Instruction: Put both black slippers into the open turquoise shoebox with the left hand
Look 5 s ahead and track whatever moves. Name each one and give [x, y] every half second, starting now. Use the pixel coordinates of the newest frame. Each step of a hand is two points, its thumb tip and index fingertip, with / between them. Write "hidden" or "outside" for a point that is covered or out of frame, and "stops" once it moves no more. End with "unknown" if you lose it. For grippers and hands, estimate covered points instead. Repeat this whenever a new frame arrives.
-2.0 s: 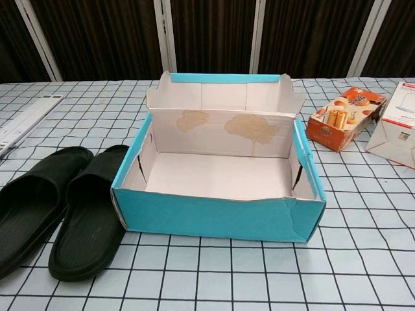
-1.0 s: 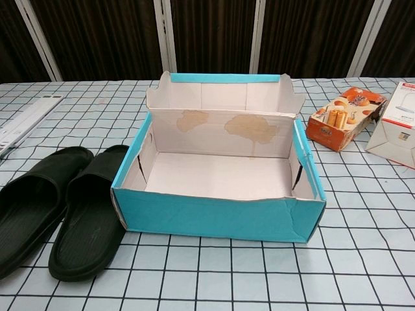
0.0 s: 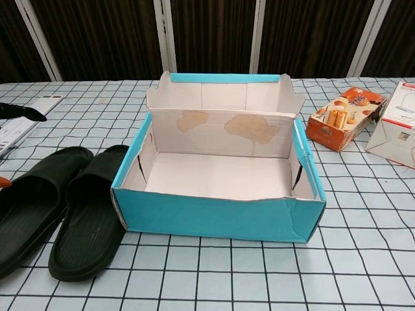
black slipper: [34, 205] [34, 205] [34, 205] [33, 205] [27, 193] [7, 103] [67, 19] [214, 83] [223, 89] [222, 100] [234, 107]
five-fingered robot hand: [10, 184]/[46, 120] [27, 191]/[57, 131] [43, 194]/[70, 138] [48, 191]/[73, 149] [43, 185]/[69, 152] outside outside [289, 81]/[320, 57] [274, 89]/[305, 72] [264, 98]/[292, 84] [277, 107]/[306, 92]

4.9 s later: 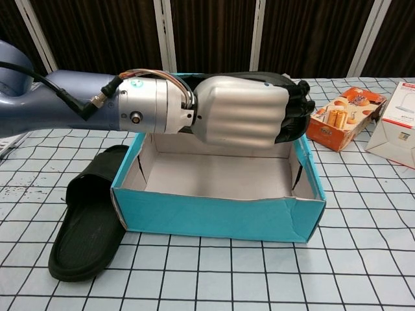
black slipper: [233, 106] [241, 115] [233, 122] [227, 131] [220, 141] [230, 142] [242, 156] [245, 165] [246, 158] [240, 170] [237, 178]
turquoise shoebox: [220, 165] [223, 163] [226, 164] [229, 163] [229, 160] [236, 157] [244, 158] stops
five-fingered robot hand: [276, 105]/[305, 91] [284, 117]/[313, 104] [278, 124]/[309, 116] [271, 133]/[302, 131] [263, 140]/[292, 135] [270, 139]/[299, 126] [276, 146]/[306, 126] [279, 148]/[311, 115] [272, 134]/[301, 92] [263, 119]/[294, 81] [197, 104]/[235, 44]

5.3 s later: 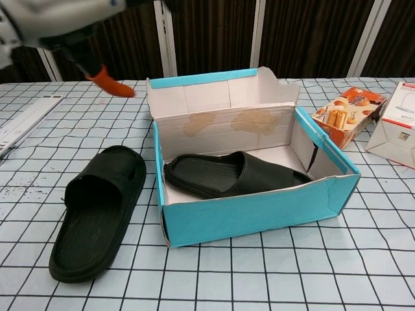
black slipper: [97, 213] [97, 213] [97, 213] [97, 213] [97, 213] [91, 214] [69, 197] [122, 117] [182, 36] [226, 92] [252, 148]
five-fingered robot hand: [134, 95]/[176, 10] [61, 154]/[109, 79] [70, 183]/[114, 118] [89, 192]/[129, 134] [100, 193]/[136, 146] [101, 183]/[131, 149] [83, 164]/[116, 133] outside outside [237, 61]/[289, 48] [263, 131]/[319, 107]

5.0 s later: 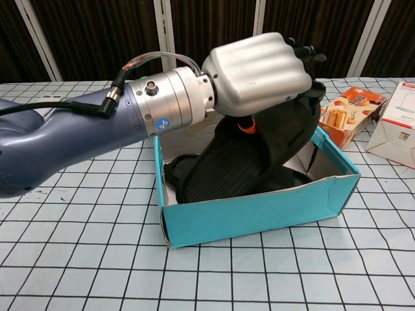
black slipper: [237, 178] [234, 181] [232, 185] [232, 185] [232, 185] [230, 188] [226, 191] stops
black slipper: [252, 148] [244, 165] [232, 178] [227, 183] [226, 184] [228, 183] [228, 182] [226, 179] stops
turquoise shoebox: [246, 161] [241, 164] [237, 167] [236, 167] [236, 167] [231, 170] [222, 173] stops
five-fingered robot hand: [263, 131]/[319, 107] [255, 150]/[305, 126] [247, 164]/[290, 141] [249, 169]/[285, 151] [250, 169]/[287, 149] [254, 171]/[293, 135] [253, 178]/[287, 123] [249, 172]/[276, 112] [255, 150]/[282, 82] [238, 124]/[259, 74] [206, 123]/[220, 103]

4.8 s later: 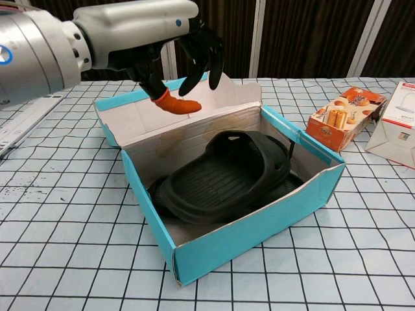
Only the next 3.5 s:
black slipper: [224, 177] [224, 176] [224, 176] [226, 180] [229, 182] [229, 182] [224, 172] [222, 168]
five-fingered robot hand: [201, 108]/[213, 88] [214, 146]/[231, 125] [231, 180]/[252, 158] [230, 193]/[249, 172] [229, 197]/[248, 176] [230, 198]/[249, 176] [223, 189]/[244, 163] [211, 186]/[243, 157]

